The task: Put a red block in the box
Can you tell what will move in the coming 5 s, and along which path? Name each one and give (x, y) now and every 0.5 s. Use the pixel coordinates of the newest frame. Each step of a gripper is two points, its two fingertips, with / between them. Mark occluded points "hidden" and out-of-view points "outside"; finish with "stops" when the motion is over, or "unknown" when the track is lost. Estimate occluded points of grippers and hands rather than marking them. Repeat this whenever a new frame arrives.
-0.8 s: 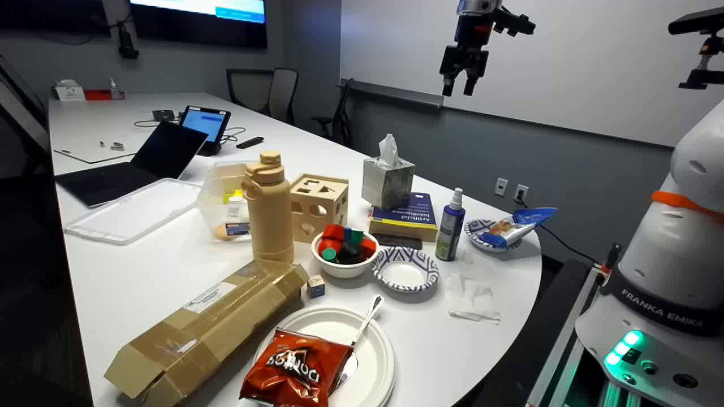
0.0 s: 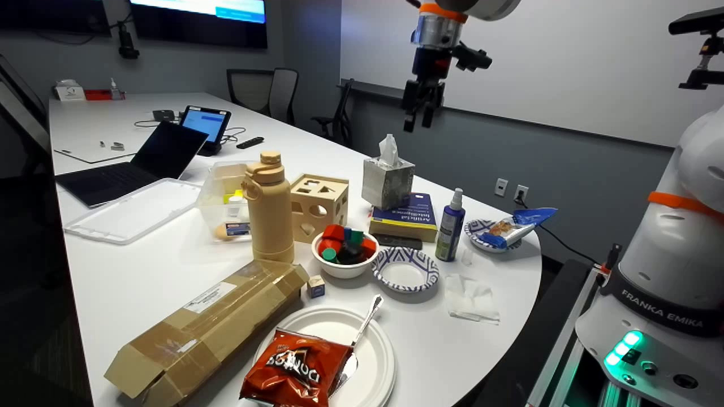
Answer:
red block: (368, 246) (368, 246) (368, 246) (368, 246) (368, 246) (368, 246) (369, 246) (368, 247) (368, 246) (364, 230) (355, 205)
gripper: (425, 127)/(409, 132) (385, 176)/(373, 190) (376, 214)/(365, 231) (377, 225)/(370, 242) (375, 233)/(370, 251) (374, 233)/(368, 250) (373, 231)/(368, 248) (372, 238)/(368, 253) (371, 246)/(369, 253) (369, 244)/(367, 250) (369, 207)/(367, 213)

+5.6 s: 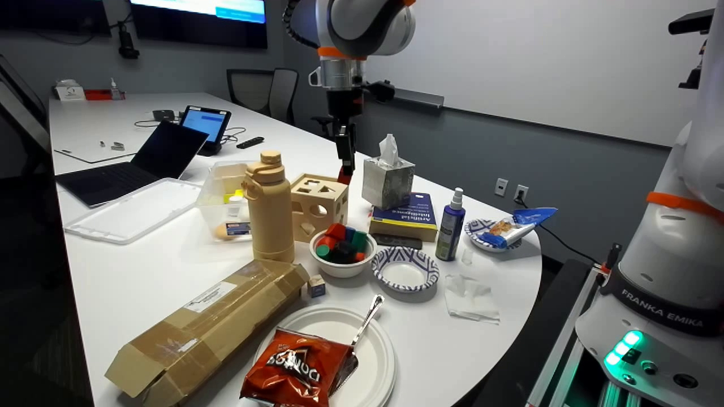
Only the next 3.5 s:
red block: (345, 175) (332, 178) (318, 181) (305, 183) (305, 184) (304, 185) (303, 185) hidden
gripper: (351, 170)/(349, 175) (326, 177)/(325, 183) (313, 170)/(311, 175) (311, 177)/(309, 182) (307, 179)/(306, 184) (308, 181)/(306, 186) stops

